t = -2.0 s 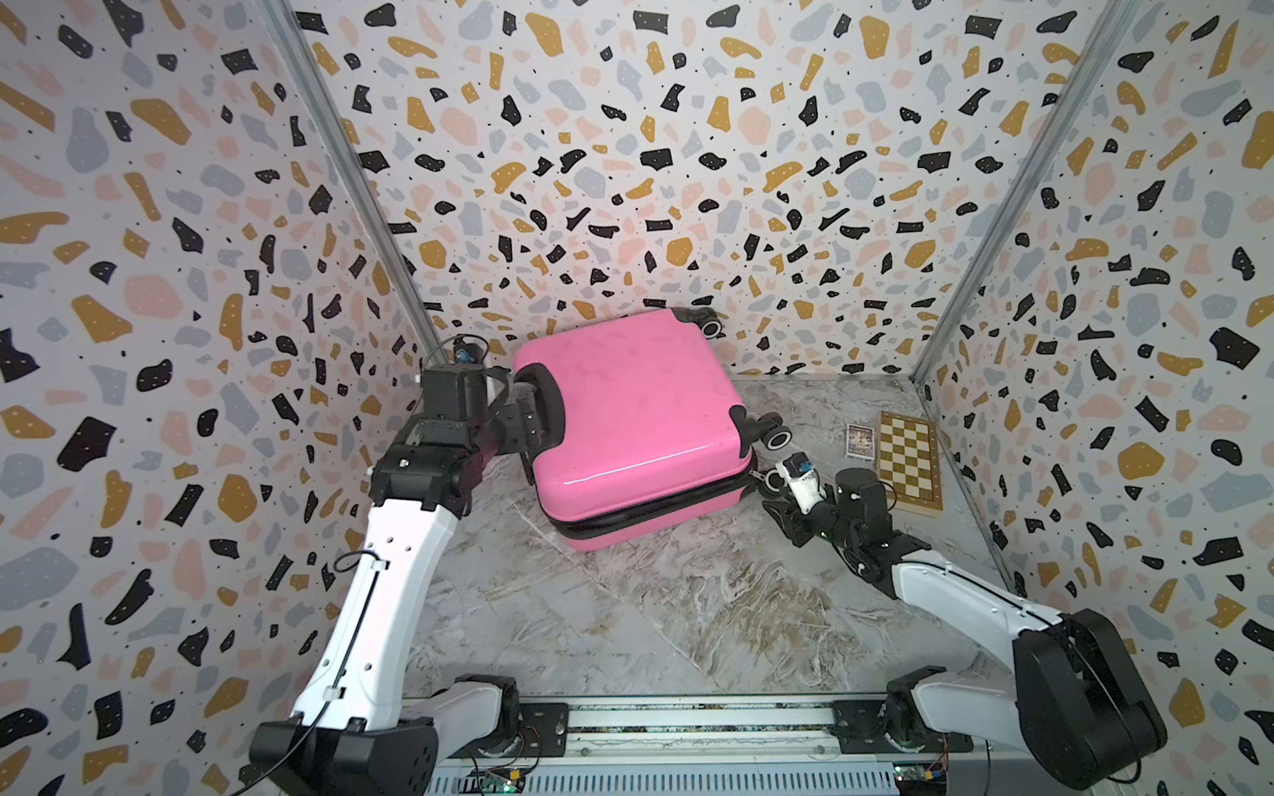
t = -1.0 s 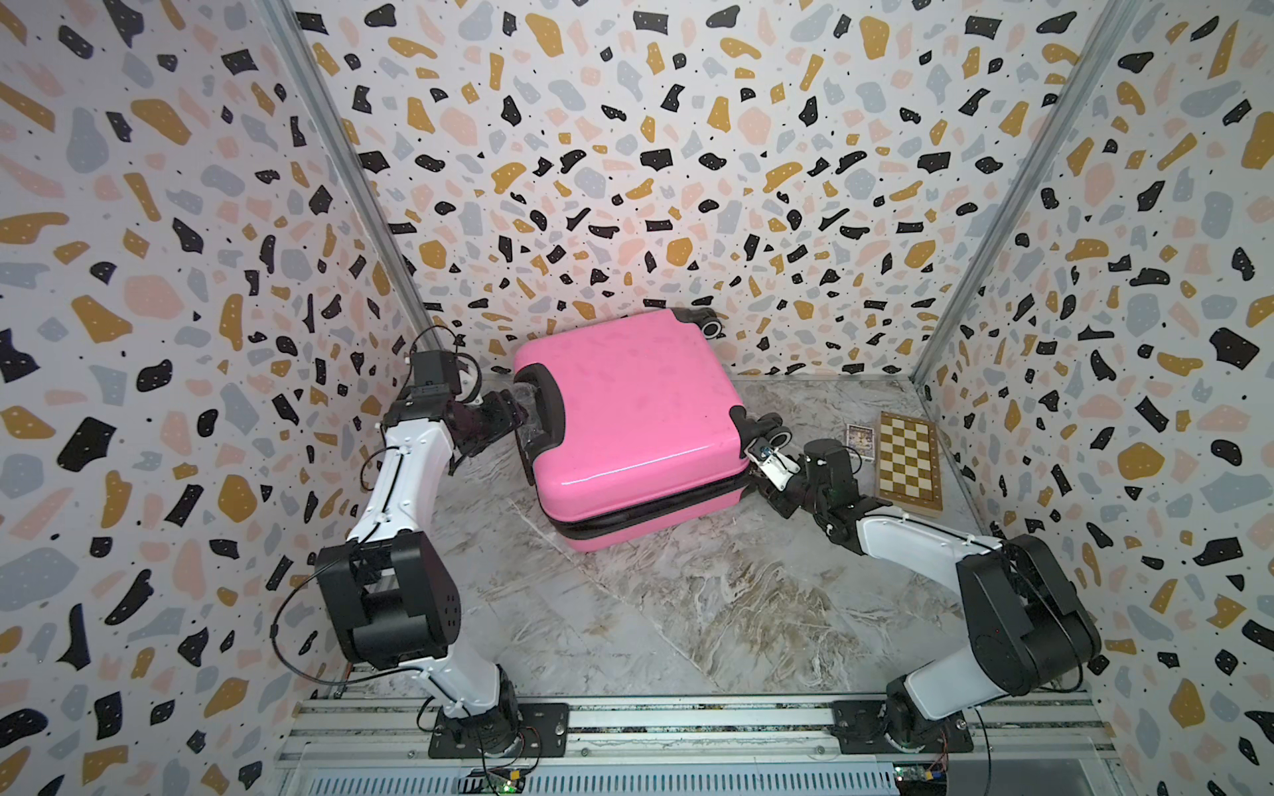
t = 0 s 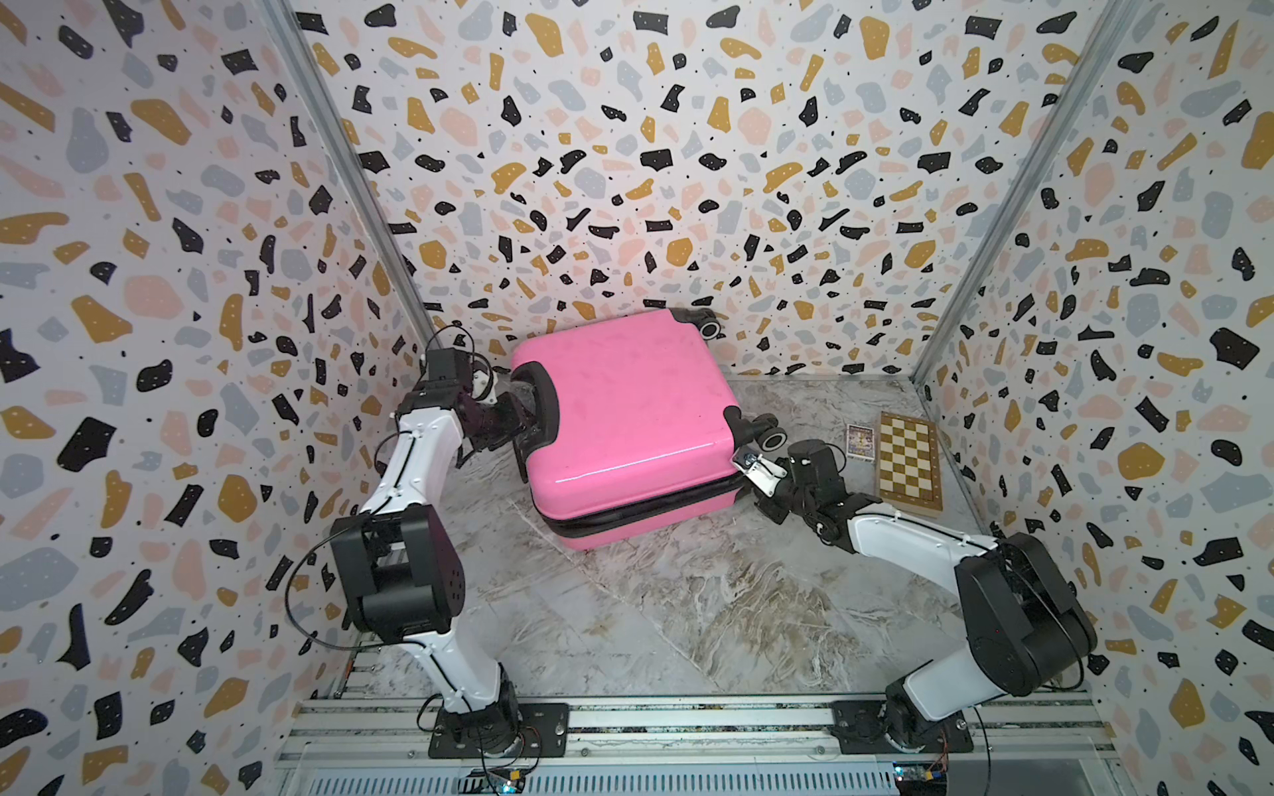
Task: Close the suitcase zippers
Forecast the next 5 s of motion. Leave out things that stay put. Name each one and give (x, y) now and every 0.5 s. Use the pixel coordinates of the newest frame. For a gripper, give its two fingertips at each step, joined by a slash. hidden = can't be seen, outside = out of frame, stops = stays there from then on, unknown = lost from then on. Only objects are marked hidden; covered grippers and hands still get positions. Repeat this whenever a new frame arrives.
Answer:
pink hard-shell suitcase: (631, 426) (623, 432) (619, 444) (619, 452) (625, 450) (623, 456) (634, 453) (658, 446) stops
robot's left gripper: (515, 428)/(532, 417) (513, 421)/(523, 416) (502, 428)/(513, 422) (499, 438)/(511, 431) (517, 463)/(527, 455) (526, 478)/(535, 468) (527, 476)/(538, 466) (539, 469)/(585, 463) (578, 460)/(602, 500) (608, 467)/(609, 508) (627, 486)/(623, 503)
robot's right gripper: (749, 481)/(750, 480) (736, 503)/(737, 502) (729, 527)/(729, 526) (706, 551)/(706, 549) (720, 521)/(721, 520) (714, 527)/(715, 526) (657, 564)/(657, 562) (736, 517)/(737, 516) (759, 506)/(760, 505) stops

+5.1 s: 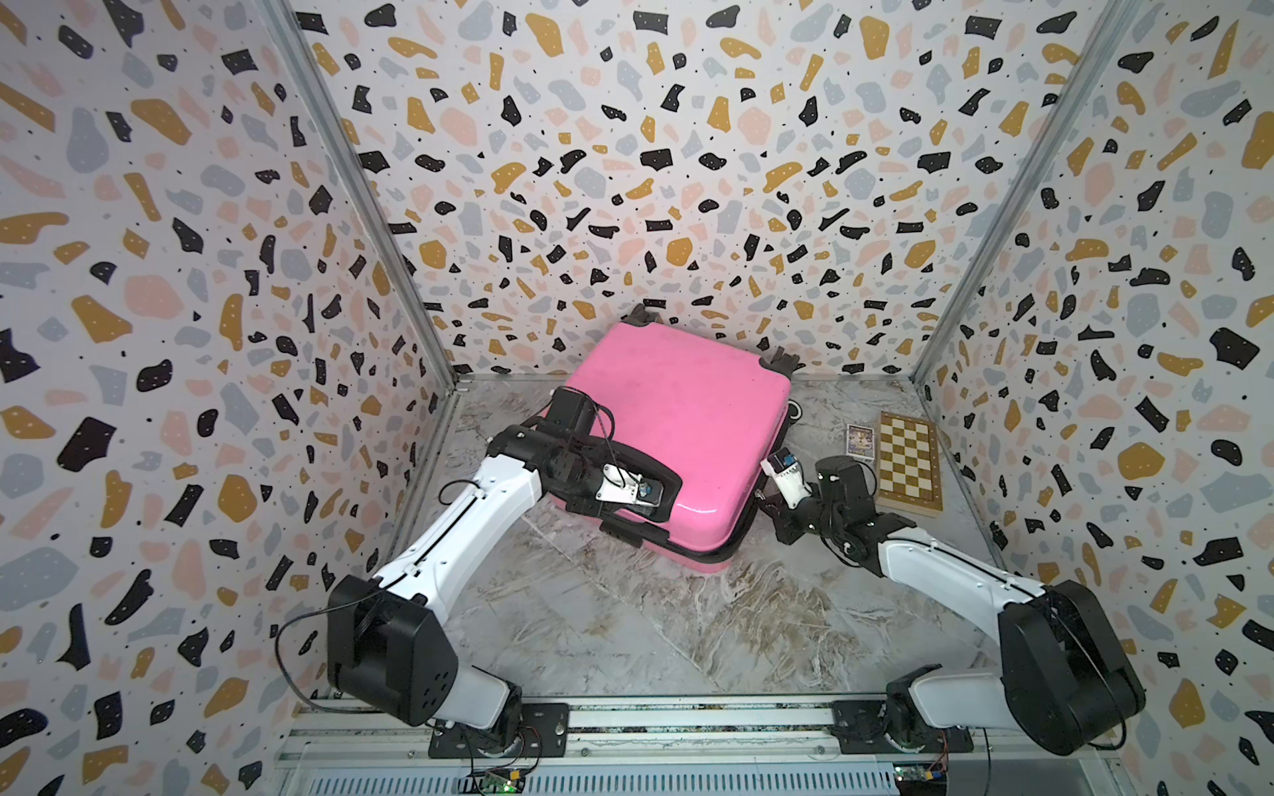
pink hard-shell suitcase: (667, 442) (647, 448) (613, 452) (600, 458) (597, 460) (597, 460) (597, 460) (601, 458) stops
robot's left gripper: (628, 486)/(624, 503) (622, 495)/(621, 513) (619, 500)/(625, 516) (644, 486)/(654, 491) (648, 474)/(659, 481) (640, 505)/(652, 526) (651, 505)/(656, 516) (672, 491)/(680, 500) (688, 473)/(697, 480) (693, 456)/(703, 460) (700, 437)/(711, 439)
robot's right gripper: (758, 506)/(759, 505) (739, 534)/(740, 533) (719, 548)/(720, 547) (709, 546)/(710, 545) (699, 544)/(699, 543) (701, 542)/(702, 541) (702, 543)/(703, 542) (693, 538)/(693, 537) (685, 539)/(686, 538) (666, 557)/(667, 555) (653, 576)/(653, 575)

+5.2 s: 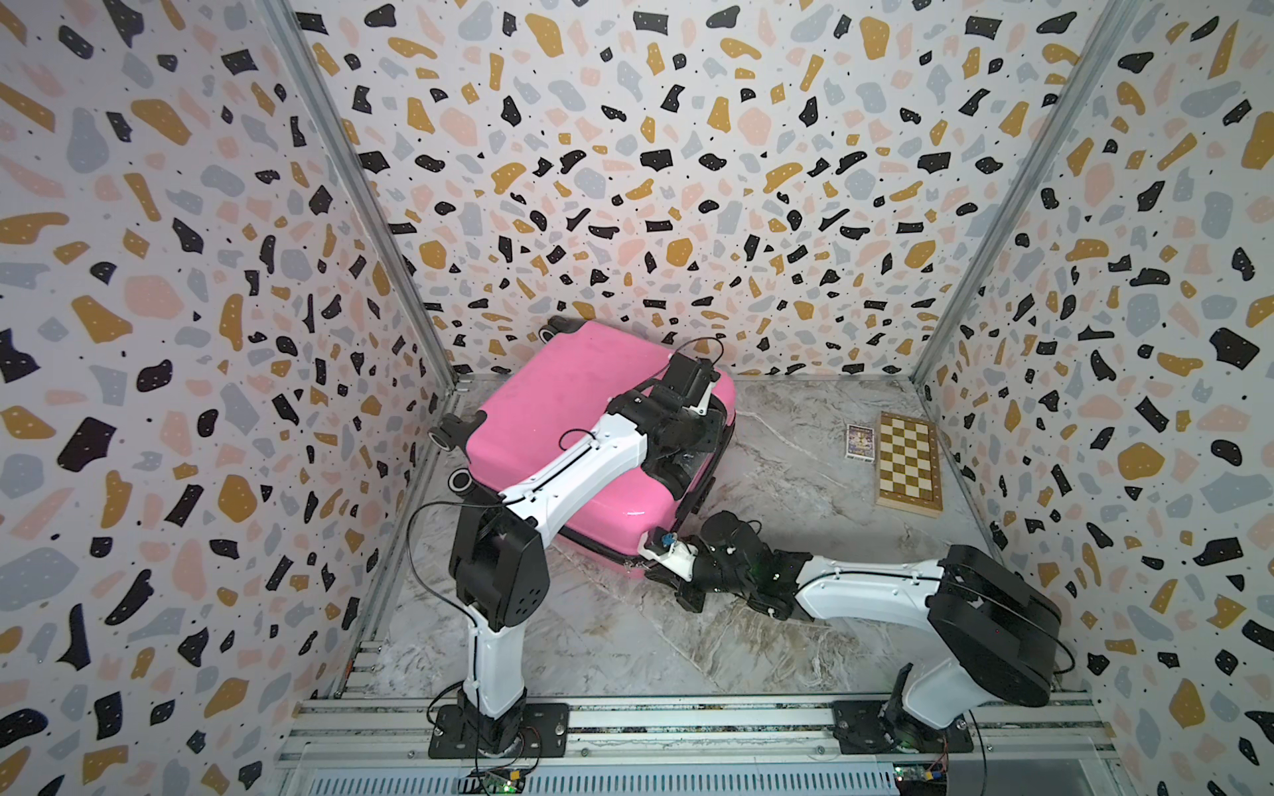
pink hard-shell suitcase: (599, 446) (599, 446) (604, 443) (611, 438) (621, 432) stops
robot's left gripper: (704, 429)/(715, 431) (705, 429)/(715, 430) (701, 414)/(739, 422) (650, 408)/(692, 429) (622, 456)/(659, 487) (653, 453)/(672, 497) (658, 453)/(675, 498) (665, 454)/(681, 498) (670, 455)/(685, 498) (671, 455)/(686, 498) (633, 447)/(667, 495)
robot's right gripper: (644, 579)/(644, 577) (643, 577)/(644, 576) (669, 556)/(670, 555) (716, 534)/(717, 533) (737, 520)/(738, 519) (734, 526)/(735, 525) (732, 529)/(733, 528) (724, 538)/(725, 537) (721, 541)/(721, 540) (719, 541)/(720, 540) (707, 548)/(720, 529)

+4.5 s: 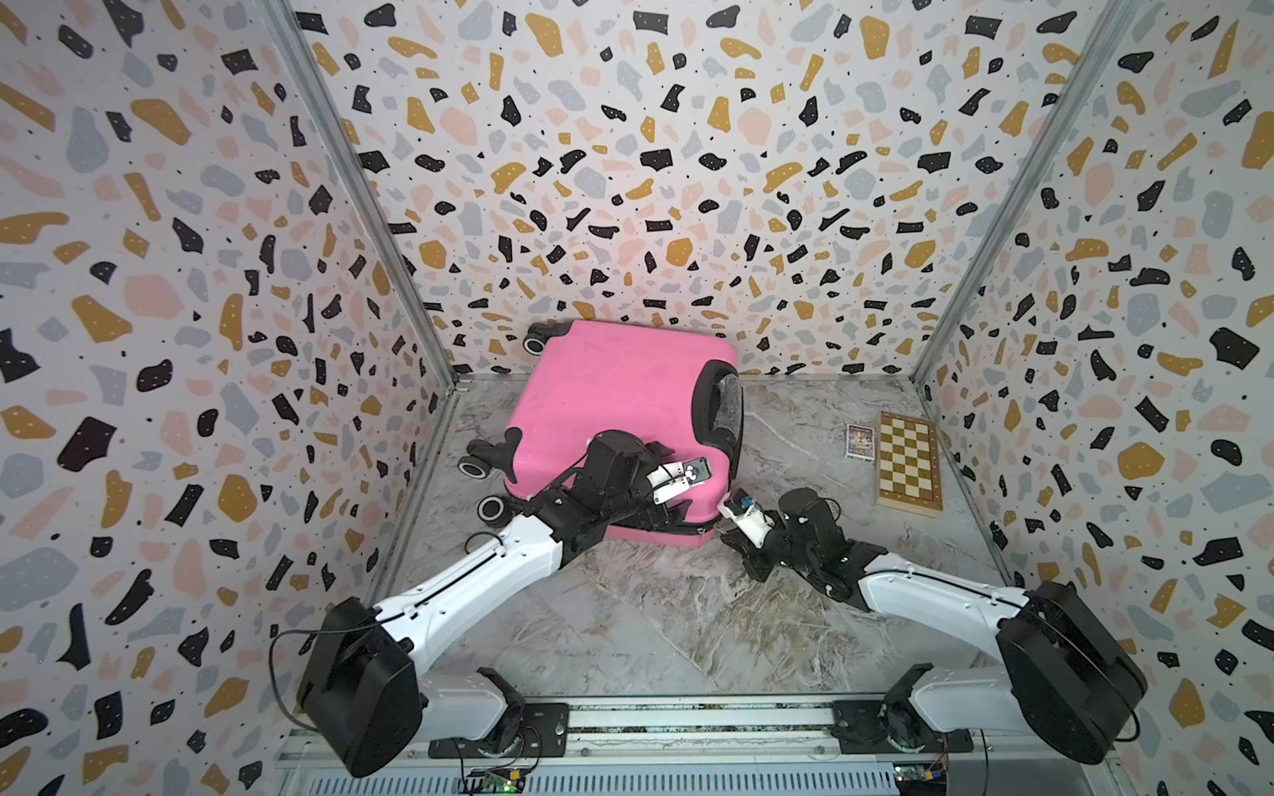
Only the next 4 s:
robot's left gripper: (671, 455)/(686, 498) (633, 447)/(667, 495) (550, 504)/(602, 509) (493, 531)/(547, 521) (466, 538)/(520, 525) (489, 518)/(540, 514) (496, 508)/(546, 505) (490, 507)/(540, 502) unknown
robot's right gripper: (719, 541)/(720, 540) (707, 548)/(720, 529) (759, 505)/(782, 495) (849, 496)/(877, 499) (874, 507)/(902, 514) (868, 494)/(896, 498) (832, 490)/(881, 491) (833, 491)/(882, 491) unknown

